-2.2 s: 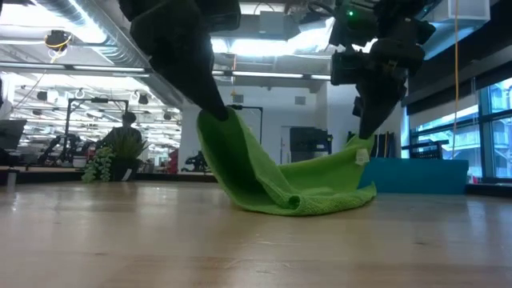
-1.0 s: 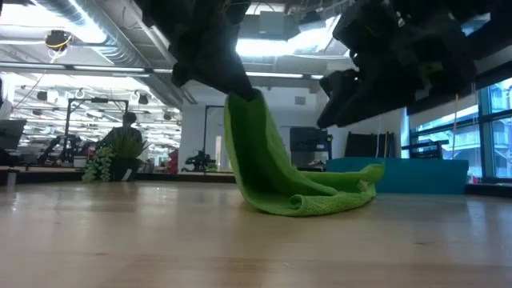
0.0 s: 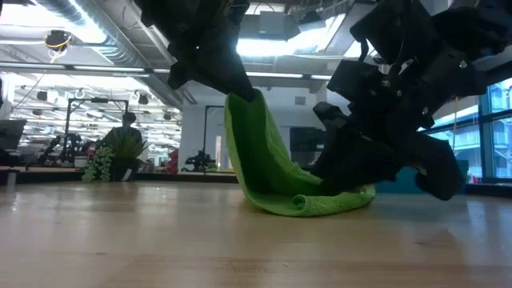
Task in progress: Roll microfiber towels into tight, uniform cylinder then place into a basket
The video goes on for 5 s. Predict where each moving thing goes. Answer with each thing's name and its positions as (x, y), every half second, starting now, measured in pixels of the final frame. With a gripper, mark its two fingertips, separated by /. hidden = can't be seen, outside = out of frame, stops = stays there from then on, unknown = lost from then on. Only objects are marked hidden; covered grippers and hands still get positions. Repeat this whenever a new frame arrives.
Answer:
green microfiber towel: (284, 170) (286, 169) (283, 187) (282, 192) (282, 194) (281, 196) (280, 199) stops
robot's left gripper: (253, 99)/(253, 99) (226, 118)/(226, 118) (220, 154)/(220, 154) (222, 146)/(224, 144) (241, 149)/(243, 149) (250, 172)/(252, 175) (244, 201)/(246, 205) (256, 153)/(258, 154) (252, 193)/(254, 196) (253, 198)/(255, 202) (248, 144)/(248, 147)
robot's right gripper: (318, 194)/(309, 184) (336, 172)/(335, 172) (353, 184)/(347, 183) (361, 187)/(338, 179) (326, 136)/(311, 133) (302, 177)/(299, 171) (299, 182)/(298, 175) (293, 157)/(291, 153) (295, 188)/(291, 181) (287, 187)/(284, 179) (325, 143)/(306, 137)

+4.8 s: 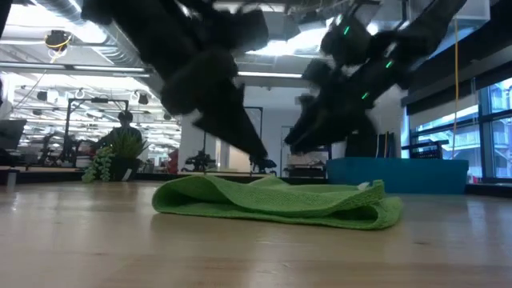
green microfiber towel: (280, 202) (280, 202) (280, 202) (286, 192) (292, 177) (293, 173) (302, 170) (318, 170) (321, 177) (320, 184) (321, 185)
robot's left gripper: (263, 155)/(265, 158) (231, 144)/(229, 146) (225, 140)/(224, 141) (224, 139)/(222, 140) (222, 141)/(220, 142) (223, 140)/(220, 142) (225, 141)/(223, 142) (233, 141)/(232, 142) (234, 140)/(233, 142) (250, 142)/(253, 144) (285, 164)/(289, 165)
robot's right gripper: (292, 151)/(285, 145) (404, 147)/(356, 140) (393, 232)/(345, 209) (353, 222)/(350, 221) (313, 159)/(313, 159) (300, 157)/(300, 157) (305, 148)/(305, 148) (326, 142)/(326, 141) (325, 151)/(328, 147) (325, 143)/(331, 138) (346, 174)/(348, 169)

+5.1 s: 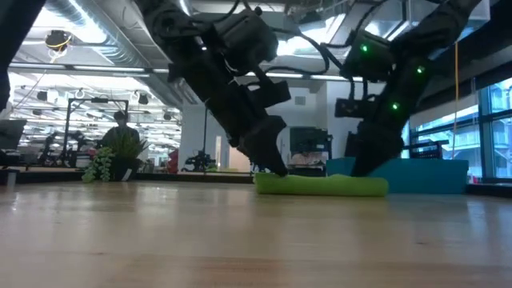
green microfiber towel: (321, 185) (324, 188) (334, 195) (338, 199) (338, 199) (338, 200) (338, 200) (334, 199) (328, 194) (331, 192) (333, 189)
robot's left gripper: (282, 170)/(286, 173) (264, 195)/(266, 197) (246, 208)/(247, 210) (246, 181)/(244, 185) (241, 194)/(238, 199) (236, 193)/(231, 199) (241, 190)/(237, 198) (236, 211)/(232, 221) (241, 181)/(241, 182) (270, 155)/(270, 155) (267, 191)/(267, 191)
robot's right gripper: (350, 180)/(352, 175) (374, 200)/(371, 197) (420, 205)/(403, 204) (452, 173)/(414, 175) (453, 198)/(406, 191) (452, 235)/(407, 220) (449, 235)/(405, 220) (438, 233)/(407, 222) (421, 230)/(419, 229) stops

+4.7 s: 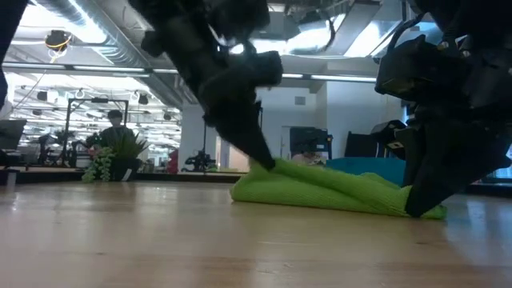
green microfiber towel: (332, 191) (334, 187) (335, 183) (329, 183) (314, 187) (304, 189) (302, 190) (301, 188) stops
robot's left gripper: (273, 164)/(273, 164) (266, 194)/(266, 194) (261, 196)/(261, 196) (259, 198)/(259, 198) (256, 199)/(256, 199) (253, 196)/(253, 196) (245, 190)/(245, 190) (245, 186)/(246, 189) (247, 137)/(248, 139) (250, 159)/(248, 162) (255, 158)/(255, 162)
robot's right gripper: (422, 230)/(420, 230) (417, 208)/(415, 207) (379, 179)/(378, 179) (374, 178)/(373, 178) (356, 186)/(355, 186) (355, 203)/(355, 203) (357, 204)/(357, 204) (356, 204)/(356, 204) (355, 204)/(355, 204) (351, 202)/(351, 202) (350, 202)/(350, 202)

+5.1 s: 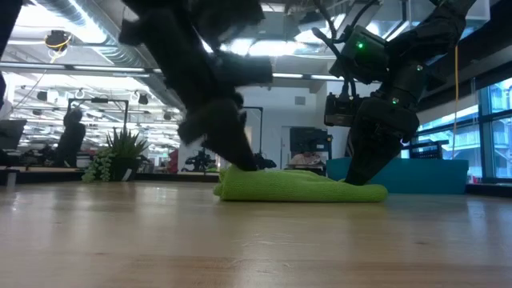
green microfiber towel: (298, 187) (297, 188) (297, 188) (299, 187) (300, 186) (310, 186) (313, 186) stops
robot's left gripper: (254, 168)/(255, 172) (244, 192)/(244, 197) (242, 194)/(242, 199) (242, 195)/(242, 200) (243, 194)/(243, 199) (258, 189)/(259, 193) (260, 187)/(261, 192) (262, 186)/(263, 190) stops
robot's right gripper: (350, 202)/(350, 202) (347, 199)/(347, 200) (347, 187)/(344, 189) (350, 133)/(339, 134) (350, 132)/(339, 133) (350, 132)/(339, 133) (350, 132)/(339, 132) (349, 132)/(338, 133) (336, 152)/(313, 145) (313, 186)/(292, 177) (311, 201)/(290, 198)

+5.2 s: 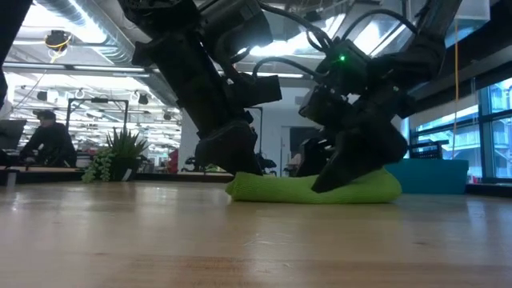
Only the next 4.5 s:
green microfiber towel: (315, 187) (315, 187) (313, 187) (311, 187) (308, 185) (306, 183) (306, 183) (306, 183) (309, 174) (315, 162)
robot's left gripper: (263, 184)/(265, 188) (263, 184)/(265, 188) (263, 184)/(265, 188) (264, 184)/(265, 188) (264, 184)/(265, 188) (264, 184)/(265, 188) (267, 182)/(268, 186) (265, 182)/(269, 186) (263, 124)/(266, 123) (230, 57)/(233, 52)
robot's right gripper: (314, 193)/(291, 193) (320, 186)/(295, 188) (322, 210)/(294, 205) (323, 216)/(295, 208) (315, 215)/(300, 210) (306, 210)/(303, 210) (306, 210)/(304, 210) (305, 210)/(303, 209) (305, 210)/(303, 209) (314, 146)/(313, 146)

